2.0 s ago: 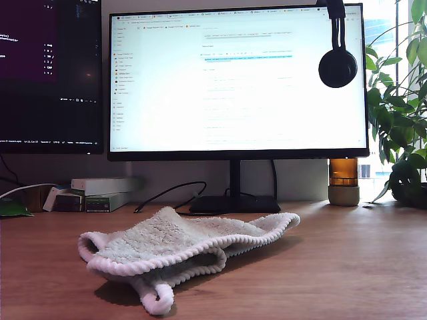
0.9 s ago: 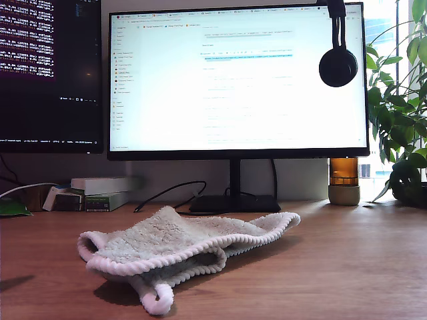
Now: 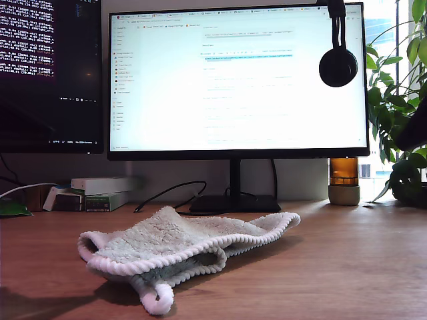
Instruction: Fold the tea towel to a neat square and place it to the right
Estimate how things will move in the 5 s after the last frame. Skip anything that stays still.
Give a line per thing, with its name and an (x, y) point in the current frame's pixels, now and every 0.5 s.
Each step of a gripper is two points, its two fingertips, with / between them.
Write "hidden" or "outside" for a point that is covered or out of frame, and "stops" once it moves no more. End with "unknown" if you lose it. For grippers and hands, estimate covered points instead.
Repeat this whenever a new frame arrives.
fluffy white tea towel: (179, 250) (179, 250) (179, 250) (179, 250) (179, 250) (179, 250) (178, 247) (177, 240) (175, 231) (175, 215) (174, 208)
left gripper: (53, 133)/(51, 137) (75, 111)/(66, 120) (87, 188)/(61, 216) (113, 221)/(69, 282) (137, 222)/(105, 280) (145, 229)/(121, 283) (141, 221)/(124, 266) (126, 182)/(123, 208) (119, 150)/(122, 169) (124, 99)/(131, 119) (124, 71)/(132, 92)
right gripper: (396, 141)/(401, 148) (374, 139)/(379, 145) (368, 136)/(373, 143) (362, 129)/(366, 136) (360, 128)/(365, 135) (360, 128)/(365, 135) (355, 127)/(359, 133) (341, 123)/(344, 128) (300, 120)/(303, 132) (267, 171)/(272, 196) (277, 219)/(287, 249)

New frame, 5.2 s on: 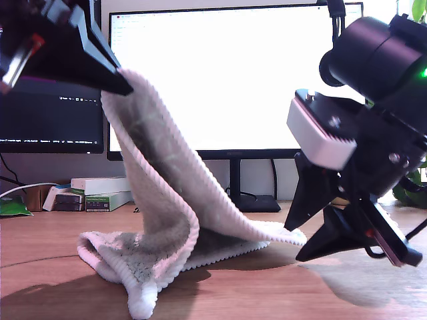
fluffy white tea towel: (173, 208) (172, 203) (169, 207) (172, 207) (171, 207) (166, 197) (163, 145) (175, 110) (184, 133) (189, 136) (189, 140)
left gripper: (121, 70)/(129, 91) (116, 62)/(123, 82) (103, 75)/(109, 95) (106, 80)/(112, 101) (107, 79)/(114, 100) (97, 76)/(104, 95) outside outside (121, 9)/(125, 25) (119, 13)/(122, 27) (112, 31)/(116, 46)
right gripper: (288, 228)/(299, 258) (275, 212)/(285, 239) (278, 212)/(283, 231) (290, 183)/(288, 199) (286, 185)/(282, 202) (276, 153)/(274, 163) (293, 88)/(293, 98) (318, 32)/(318, 44) (307, 41)/(307, 54) (298, 59)/(298, 73) (296, 62)/(296, 76)

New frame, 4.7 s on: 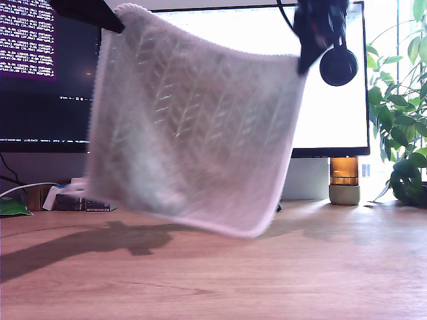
fluffy white tea towel: (192, 127) (188, 149) (193, 169) (191, 209) (197, 229) (211, 252) (225, 272) stops
left gripper: (117, 15)/(121, 29) (108, 42)/(113, 58) (108, 72)/(110, 89) (87, 128)/(86, 147) (82, 153)/(79, 178) (91, 173)/(79, 179) (81, 162)/(67, 161) (92, 178)/(87, 181) (96, 192)/(92, 195) (101, 205)/(97, 210) (107, 222)/(103, 226)
right gripper: (300, 60)/(301, 73) (294, 64)/(293, 78) (309, 69)/(310, 87) (326, 122)/(330, 143) (349, 157)/(357, 181) (369, 177)/(380, 188) (402, 140)/(412, 141) (288, 115)/(290, 119) (294, 96)/(297, 100) (301, 77)/(304, 82) (306, 66)/(310, 72)

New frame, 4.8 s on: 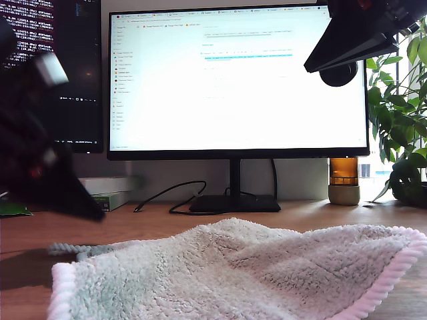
fluffy white tea towel: (225, 272) (223, 272) (215, 272) (202, 273) stops
left gripper: (103, 213)/(100, 218) (112, 234)/(108, 239) (108, 242)/(103, 247) (96, 224)/(93, 228) (131, 177)/(129, 181) (130, 146)/(127, 150) (129, 115)/(125, 119) (129, 103)/(125, 108) (128, 106)/(124, 110) (134, 96)/(130, 101) (133, 76)/(130, 80)
right gripper: (305, 65)/(309, 71) (307, 66)/(311, 72) (309, 70)/(313, 76) (303, 92)/(307, 98) (264, 165)/(268, 170) (269, 193)/(273, 197) (275, 220)/(279, 224) (279, 229)/(284, 233) (284, 228)/(290, 231) (286, 195)/(290, 199) (288, 157)/(291, 161)

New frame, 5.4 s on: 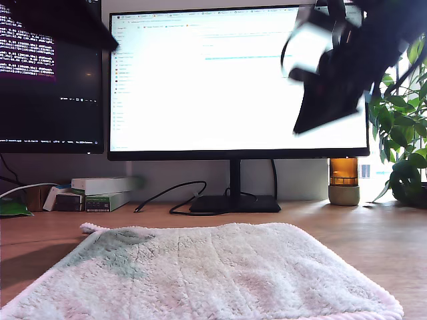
fluffy white tea towel: (202, 273) (202, 273) (202, 273) (202, 273) (202, 273) (202, 273) (202, 273) (203, 273) (207, 271) (218, 263) (221, 243)
left gripper: (117, 44)/(114, 49) (88, 70)/(85, 75) (101, 69)/(97, 76) (75, 137)/(63, 149) (67, 193)/(35, 223) (63, 246)/(8, 298) (67, 277)/(0, 319) (80, 276)/(22, 319) (72, 269)/(52, 307) (103, 211)/(103, 245) (135, 159)/(140, 187)
right gripper: (294, 129)/(296, 133) (362, 115)/(366, 120) (379, 126)/(384, 132) (367, 159)/(374, 170) (347, 178)/(360, 199) (325, 192)/(346, 226) (315, 193)/(338, 231) (313, 193)/(336, 232) (304, 195)/(330, 236) (288, 200)/(314, 243) (239, 209)/(243, 252)

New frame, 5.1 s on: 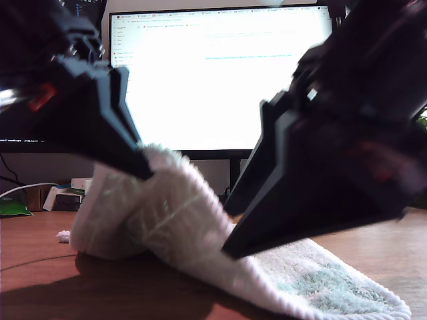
fluffy white tea towel: (222, 239) (217, 236) (213, 235) (211, 236) (208, 238) (202, 250) (193, 268) (189, 272) (188, 271) (185, 270) (183, 269)
left gripper: (141, 148)/(147, 175) (128, 145)/(135, 174) (119, 144)/(126, 173) (114, 148)/(119, 178) (107, 153)/(109, 184) (103, 174)/(90, 204) (101, 206)/(64, 232) (40, 277)/(23, 287) (0, 318)/(0, 319) outside outside
right gripper: (229, 211)/(229, 253) (265, 237)/(268, 290) (296, 255)/(302, 317) (321, 262)/(334, 318) (334, 266)/(340, 306) (334, 265)/(332, 300) (331, 265)/(329, 301) (325, 260)/(321, 296) (321, 257)/(316, 292) (309, 247)/(304, 283) (298, 238)/(292, 273)

